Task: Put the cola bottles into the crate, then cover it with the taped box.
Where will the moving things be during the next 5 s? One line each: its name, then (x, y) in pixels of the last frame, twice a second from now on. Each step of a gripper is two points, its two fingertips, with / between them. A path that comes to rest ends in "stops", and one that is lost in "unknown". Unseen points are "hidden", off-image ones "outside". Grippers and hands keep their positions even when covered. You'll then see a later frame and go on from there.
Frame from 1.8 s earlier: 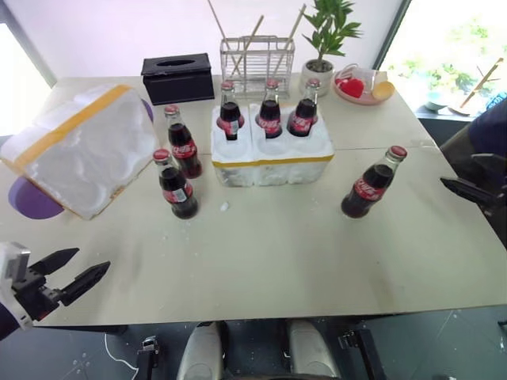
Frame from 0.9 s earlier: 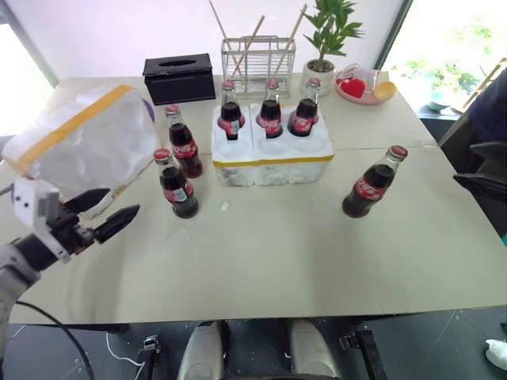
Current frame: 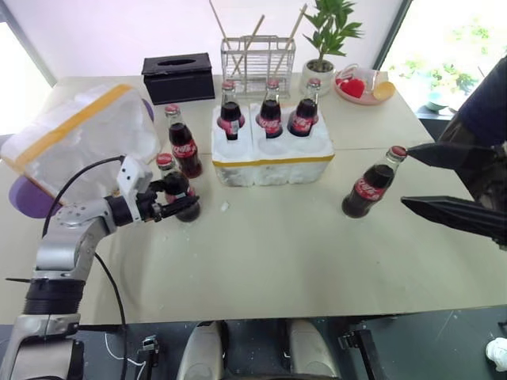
glass cola bottle: (179, 190) (238, 104) (265, 121) (287, 135) (278, 137) (282, 136) (286, 135) (292, 133) (288, 134) stops
glass cola bottle: (183, 145) (194, 142) (191, 142) (193, 141) (189, 142) (190, 141) (188, 124) (189, 70) (239, 119) (242, 130) (241, 136)
glass cola bottle: (372, 185) (383, 188) (379, 187) (382, 188) (376, 185) (379, 187) (382, 188) (387, 189) (385, 189) stops
white foam box with yellow tape: (82, 151) (97, 144) (92, 146) (95, 145) (90, 147) (92, 146) (95, 143) (101, 141) (97, 141) stops
left gripper: (179, 181)/(200, 197) (245, 103)/(268, 118) (271, 125)/(289, 134) (276, 122)/(303, 142) (177, 138)/(208, 155) (177, 131)/(205, 146) (181, 116)/(203, 129) (190, 68)/(208, 78) (240, 116)/(255, 131) (236, 122)/(243, 145) (243, 140)/(247, 171)
right gripper: (405, 150)/(400, 199) (388, 152)/(379, 199) (389, 153)/(374, 194) (383, 150)/(365, 187) (379, 158)/(364, 194) (374, 150)/(357, 186) (375, 149)/(357, 183) (379, 151)/(359, 183) (387, 154)/(364, 182) (399, 188)/(376, 212) (404, 203)/(378, 218)

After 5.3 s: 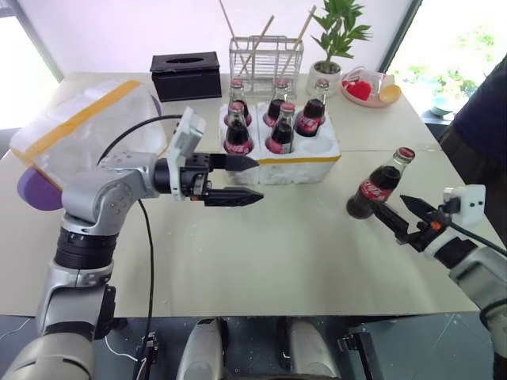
glass cola bottle: (378, 186) (378, 185) (379, 91) (327, 120) (313, 131) (314, 129) (319, 128) stops
white foam box with yellow tape: (91, 146) (93, 145) (81, 149) (83, 146) (80, 148) (79, 149) (84, 145) (93, 142) (131, 63) (211, 34) (286, 67)
left gripper: (259, 163)/(264, 196) (261, 160)/(266, 192) (247, 156)/(257, 186) (239, 151)/(251, 182) (147, 158)/(160, 192) outside (40, 174)/(54, 198) (42, 175)/(55, 193) (77, 93)/(88, 106) (143, 49)/(151, 62) (202, 68)/(206, 82)
right gripper: (399, 196)/(369, 202) (379, 178)/(353, 183) (369, 87)/(341, 97) (325, 125)/(303, 131) (350, 111)/(326, 133) (364, 100)/(346, 127) (372, 99)/(353, 125) (384, 106)/(362, 131) (385, 125)/(363, 150) (387, 135)/(364, 157) (392, 136)/(367, 154)

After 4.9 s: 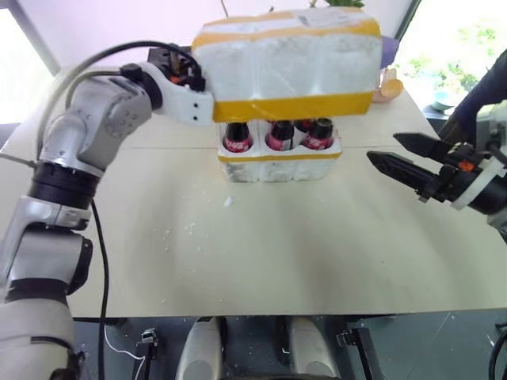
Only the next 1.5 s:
white foam box with yellow tape: (287, 63) (284, 82) (281, 100) (280, 108)
left gripper: (202, 63)/(207, 77) (203, 85)/(205, 103) (204, 107)/(203, 130) (180, 127)/(188, 158)
right gripper: (392, 135)/(367, 154) (392, 140)/(367, 157) (393, 144)/(368, 161) (394, 153)/(370, 169)

